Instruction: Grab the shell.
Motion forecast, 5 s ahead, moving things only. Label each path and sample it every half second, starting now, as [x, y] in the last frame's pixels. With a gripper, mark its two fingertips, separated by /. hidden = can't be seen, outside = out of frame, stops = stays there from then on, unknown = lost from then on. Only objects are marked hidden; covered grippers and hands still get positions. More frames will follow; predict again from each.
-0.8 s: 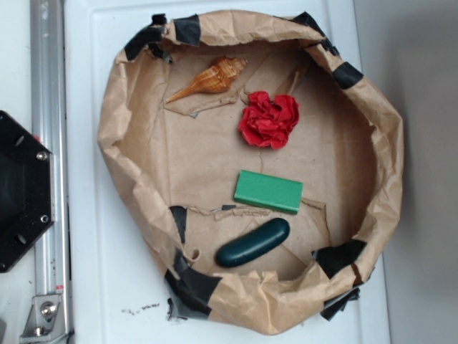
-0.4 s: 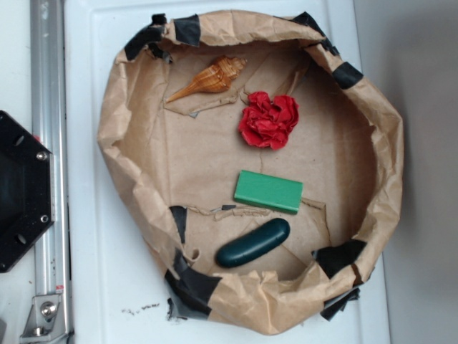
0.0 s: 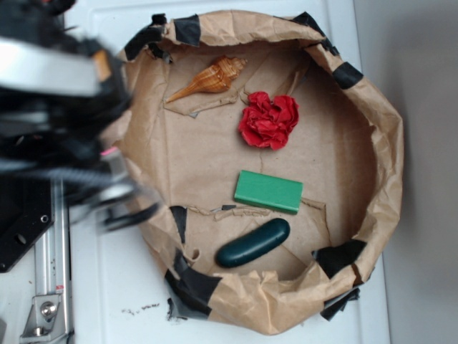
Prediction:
orange spiral seashell: [211, 78] [211, 78] [211, 78] hidden [273, 75] [273, 76] [274, 77] [274, 77] [274, 77] hidden hidden
crumpled red paper: [268, 120] [268, 120] [268, 120] [275, 115] [285, 118] [292, 118] [295, 116] [295, 116] [295, 116] [300, 115] [304, 114]
brown paper bin with black tape: [250, 171] [250, 171] [251, 169] [252, 166] [251, 164] [250, 164] [250, 164] [251, 164] stops
black robot gripper: [82, 72]/[117, 176] [180, 73]/[223, 171] [195, 61]/[232, 151] [215, 49]/[235, 138] [235, 47]/[241, 135] [244, 48]/[235, 132] [246, 48]/[225, 129] [247, 44]/[230, 126] [250, 37]/[245, 120] [261, 39]/[252, 123] [272, 42]/[259, 125]

